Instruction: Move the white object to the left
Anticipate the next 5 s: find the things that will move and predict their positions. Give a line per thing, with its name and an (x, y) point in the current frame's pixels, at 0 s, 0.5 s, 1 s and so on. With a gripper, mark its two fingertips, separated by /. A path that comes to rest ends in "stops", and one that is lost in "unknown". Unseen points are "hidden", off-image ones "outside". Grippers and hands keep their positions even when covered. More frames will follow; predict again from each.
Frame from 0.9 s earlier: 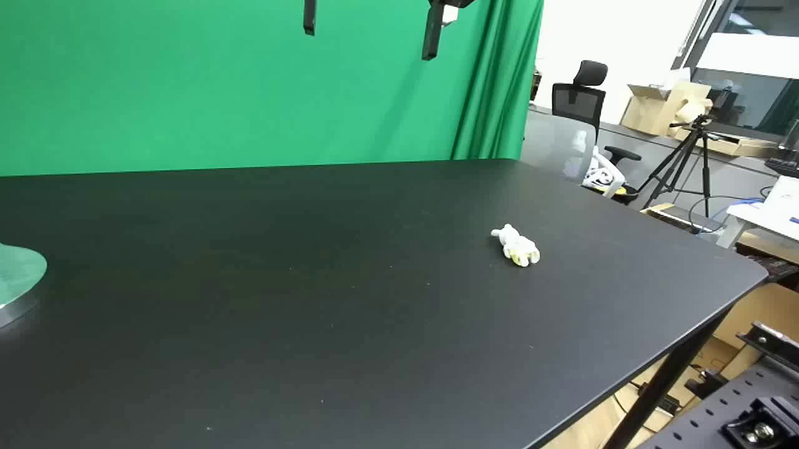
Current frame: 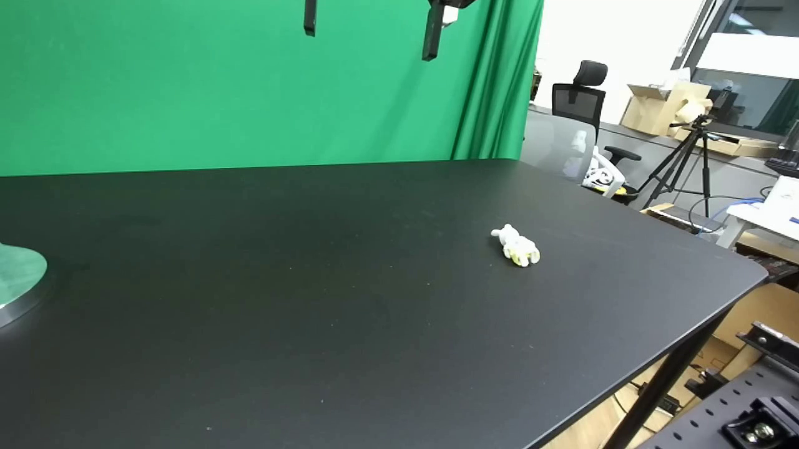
gripper: (422, 54)/(314, 29) (467, 120)/(377, 113) (545, 195)/(466, 188) (571, 185)/(499, 170) (582, 187)/(519, 179) (587, 191)/(528, 186) (598, 198)/(539, 194) (594, 207)/(542, 206) (571, 219)/(525, 219) (550, 230)/(506, 231) (538, 244)/(509, 245)

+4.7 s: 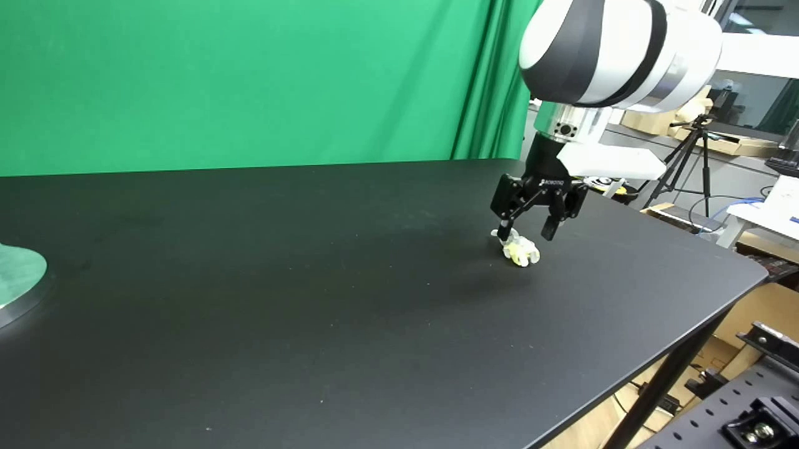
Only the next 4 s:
small white plush toy: (516, 246) (499, 234) (483, 223) (454, 217) (415, 224) (414, 237) (415, 246) stops
gripper: (545, 237)/(505, 238) (531, 245)/(513, 246) (518, 234)/(504, 234) (458, 214)/(443, 215) (424, 222)/(406, 225) (425, 238)/(408, 241) (425, 241)/(402, 246) (434, 229)/(386, 238) (446, 213)/(390, 221)

